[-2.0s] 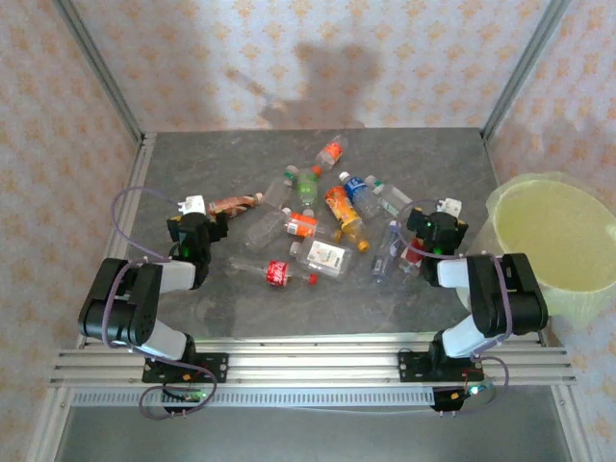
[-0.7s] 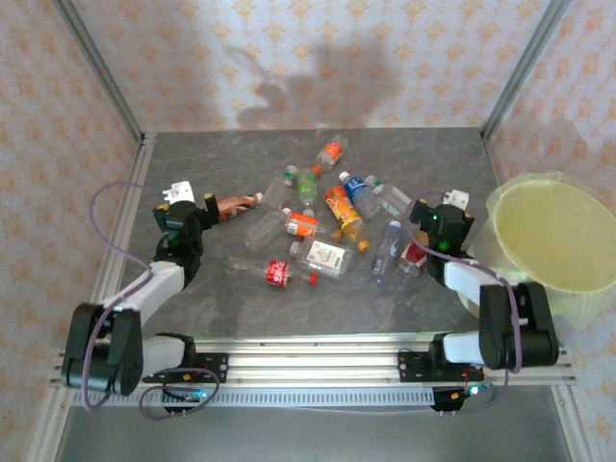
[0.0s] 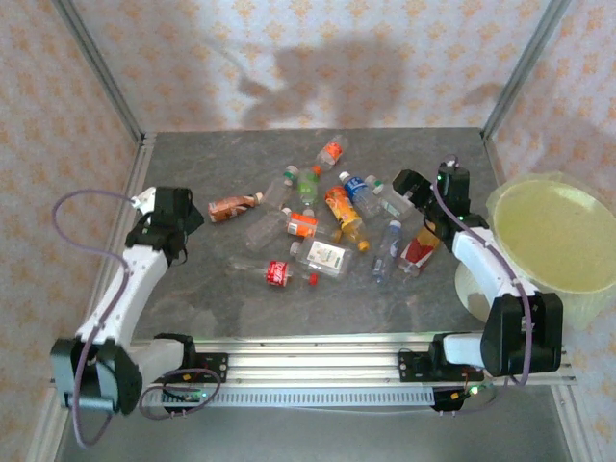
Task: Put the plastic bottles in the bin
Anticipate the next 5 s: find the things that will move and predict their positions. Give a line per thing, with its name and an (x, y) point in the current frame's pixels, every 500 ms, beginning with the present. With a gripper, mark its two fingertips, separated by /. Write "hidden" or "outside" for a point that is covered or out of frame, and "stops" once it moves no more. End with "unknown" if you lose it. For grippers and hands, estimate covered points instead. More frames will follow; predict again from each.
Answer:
brown-label bottle: (234, 206) (234, 206) (234, 206) (231, 205) (224, 197) (222, 172) (264, 164) (326, 177) (336, 188) (336, 187) hidden
robot's left gripper: (153, 235)/(184, 213) (186, 208)/(218, 197) (198, 185)/(227, 199) (212, 204)/(231, 223) (209, 214)/(219, 222) (197, 188)/(211, 191) (265, 195)/(278, 195) (324, 205)/(334, 210) (337, 212)/(346, 218) (337, 211)/(347, 218) (330, 204)/(353, 218)
robot's right gripper: (401, 179)/(426, 197) (396, 180)/(422, 197) (399, 189)/(426, 205) (402, 195)/(429, 211) (405, 195)/(433, 212) (400, 186)/(427, 202) (381, 176)/(401, 191) (338, 176)/(355, 181) (334, 171)/(346, 172) (337, 170)/(342, 170) (351, 160)/(358, 162)

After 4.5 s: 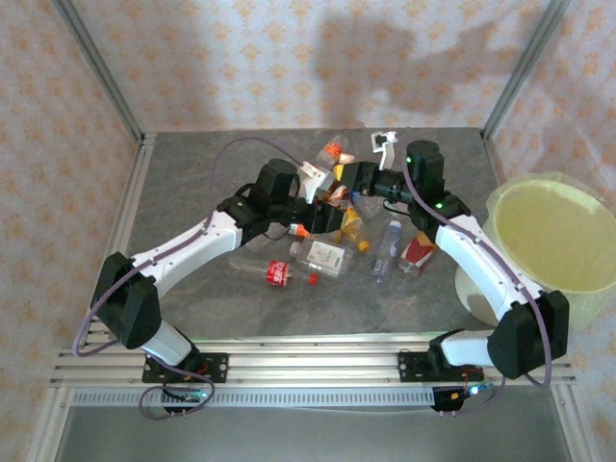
brown-label bottle: (336, 187) hidden hidden hidden hidden hidden (502, 200) hidden hidden hidden hidden
bin with yellow liner: (543, 249) (543, 249) (543, 249) (543, 249) (543, 249) (542, 248) (536, 241) stops
robot's left gripper: (337, 211)/(347, 218) (330, 204)/(353, 218) (273, 190)/(306, 191) (261, 190)/(295, 188) (258, 187)/(293, 184) (251, 190)/(287, 185) (246, 193)/(281, 186) (231, 203)/(265, 192) (207, 227)/(239, 210) (226, 240)/(260, 232) (217, 277)/(242, 252)
robot's right gripper: (336, 170)/(342, 170) (350, 160)/(357, 162) (407, 135)/(419, 135) (530, 140)/(545, 145) (559, 197)/(570, 206) (534, 191)/(544, 199) (523, 181)/(532, 190) (521, 187)/(537, 205) (526, 173)/(550, 208) (410, 158)/(441, 168) (351, 198)/(380, 186)

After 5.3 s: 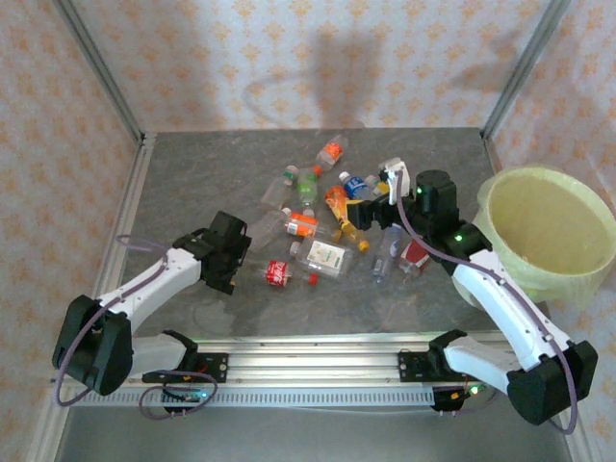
Coca-Cola bottle: (271, 272) (259, 268) (241, 256) (258, 209) (288, 189) (305, 185) (322, 180) (403, 153) (523, 152) hidden hidden
robot's left gripper: (231, 280)/(243, 248) (236, 288)/(240, 267) (198, 254)/(207, 235) (220, 166)/(239, 158) (282, 147)/(299, 149) (299, 141)/(314, 144) (300, 140)/(328, 145) (242, 157)/(275, 142) (229, 197)/(255, 172) (218, 216)/(243, 189) (226, 231)/(251, 206)
robot's right gripper: (348, 203)/(378, 186) (354, 207)/(384, 188) (353, 201)/(384, 186) (334, 194)/(358, 181) (311, 190)/(326, 167) (287, 189)/(297, 174) (301, 172)/(313, 167) (379, 140)/(399, 139) (512, 137)/(537, 146) (555, 186)/(577, 198) (511, 202)/(540, 216)

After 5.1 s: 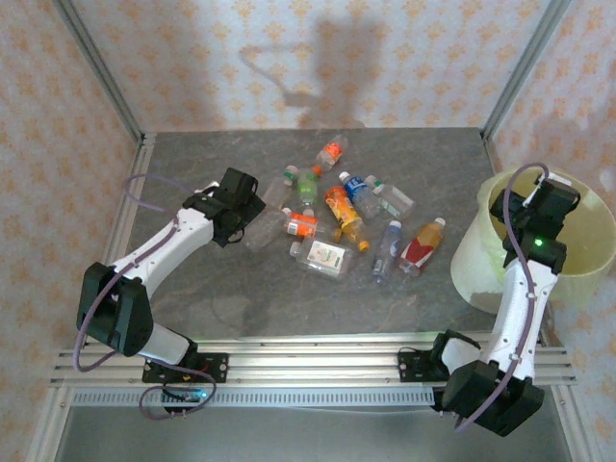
red and gold label bottle: (422, 247) (422, 247) (422, 247) (422, 247) (422, 247) (422, 246) (421, 232) (432, 167) (478, 143) hidden hidden
robot's left gripper: (227, 231)/(252, 206) (230, 234)/(256, 210) (228, 243)/(254, 220) (230, 240)/(256, 218) (226, 239)/(253, 218) (226, 237)/(255, 218) (223, 244)/(250, 222) (219, 247)/(241, 220) (221, 255)/(243, 227) (232, 248)/(256, 223) (230, 252)/(255, 228)
robot's right gripper: (509, 200)/(540, 215) (518, 175)/(554, 203) (422, 144)/(459, 157) (374, 200)/(409, 209) (403, 237)/(434, 255) (409, 254)/(434, 271) (405, 240)/(424, 250) (410, 181)/(433, 187) (471, 170)/(499, 180) (543, 213)/(570, 230) (546, 226)/(577, 251)

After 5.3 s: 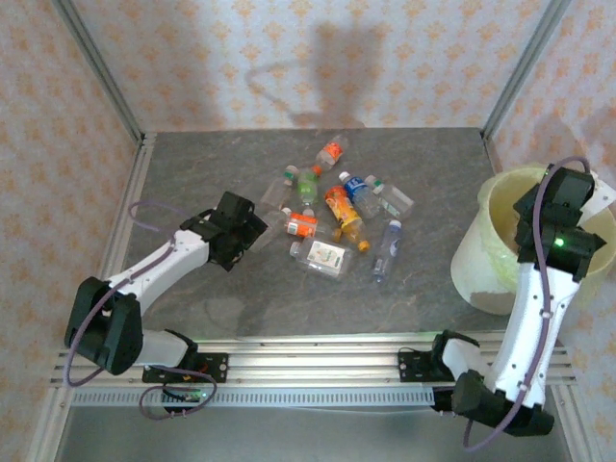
clear unlabelled bottle with white cap: (267, 229) (267, 229) (267, 230) (268, 230) (266, 217) (263, 206) (260, 205) (268, 204) (309, 186) (408, 155) (478, 140)
robot's left gripper: (234, 255)/(257, 229) (231, 220)/(261, 202) (234, 225)/(265, 236) (250, 233)/(270, 246) (245, 232)/(261, 238) (257, 221)/(272, 224) (267, 223)/(280, 227) (277, 219)/(289, 225) (276, 216)/(299, 226) (232, 221)/(260, 205) (200, 239)/(229, 217)
robot's right gripper: (544, 204)/(583, 238) (448, 163)/(476, 183) (403, 157)/(430, 170) (405, 155)/(433, 170) (375, 167)/(401, 178) (319, 174)/(343, 183) (270, 187)/(289, 188) (266, 202)/(280, 201) (292, 190)/(308, 190) (388, 137)/(409, 143) (527, 159)/(555, 173)

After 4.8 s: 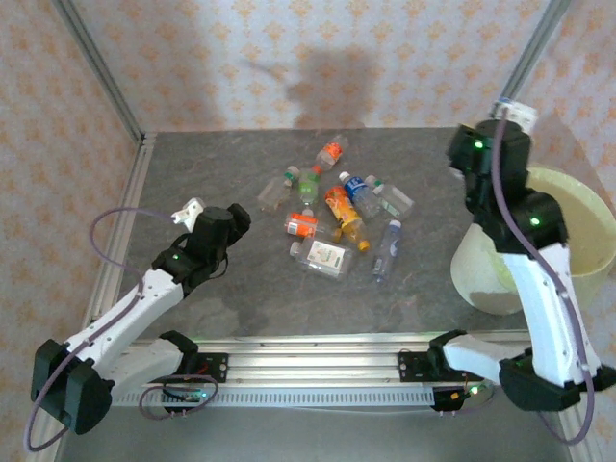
clear unlabelled bottle with white cap: (478, 140) hidden hidden hidden hidden (541, 274) (541, 274) (541, 274) (541, 274) (541, 274) hidden
slim blue-tinted bottle: (387, 251) (387, 251) (387, 251) (387, 251) (387, 251) (387, 251) (387, 251) (391, 238) (403, 203) (428, 167) (489, 160)
robot's left gripper: (211, 235)/(237, 212) (201, 242)/(230, 219) (210, 235)/(239, 214) (218, 238)/(247, 217) (227, 248)/(251, 224) (225, 257)/(248, 231) (225, 259)/(247, 233) (224, 260)/(247, 234) (228, 258)/(250, 232) (231, 255)/(253, 229) (241, 248)/(263, 222)
robot's right gripper: (469, 131)/(495, 140) (560, 189)/(585, 205) (554, 201)/(587, 225) (528, 176)/(562, 209) (411, 152)/(440, 170) (385, 212)/(415, 230) (380, 242)/(406, 254) (385, 240)/(402, 248) (396, 213)/(409, 220) (419, 151)/(433, 158) (501, 146)/(517, 155)

